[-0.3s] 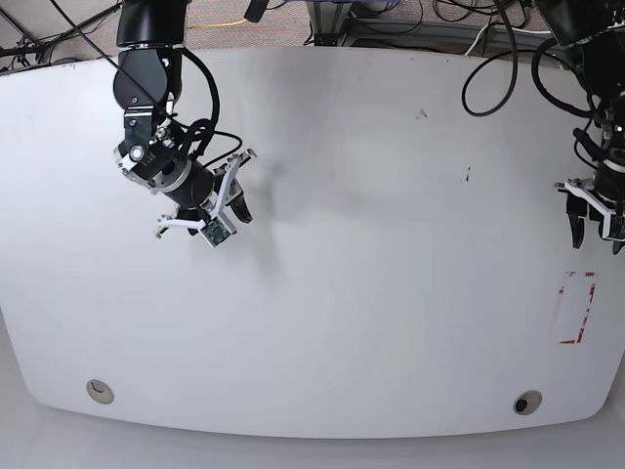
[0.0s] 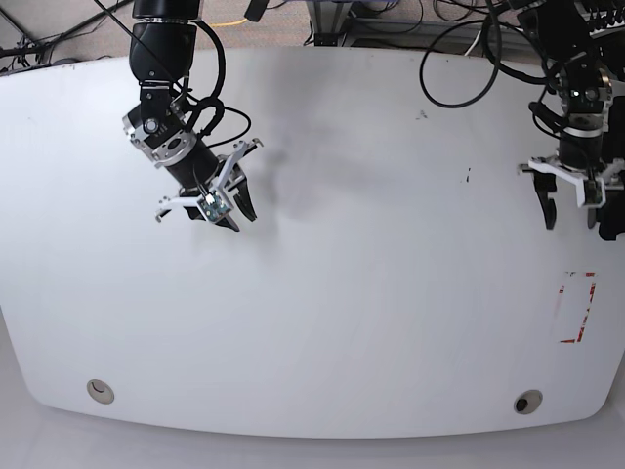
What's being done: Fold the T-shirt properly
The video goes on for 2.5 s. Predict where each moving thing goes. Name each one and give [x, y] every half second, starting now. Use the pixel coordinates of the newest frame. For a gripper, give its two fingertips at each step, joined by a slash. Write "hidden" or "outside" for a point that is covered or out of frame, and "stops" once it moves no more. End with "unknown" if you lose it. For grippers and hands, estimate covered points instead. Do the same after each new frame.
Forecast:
robot's left gripper: [591, 223]/[555, 224] [544, 115]/[511, 117] [514, 2]/outside outside outside [452, 3]/[427, 1]
robot's right gripper: [247, 222]/[233, 231] [229, 132]/[216, 138] [235, 23]/[222, 28] outside outside outside

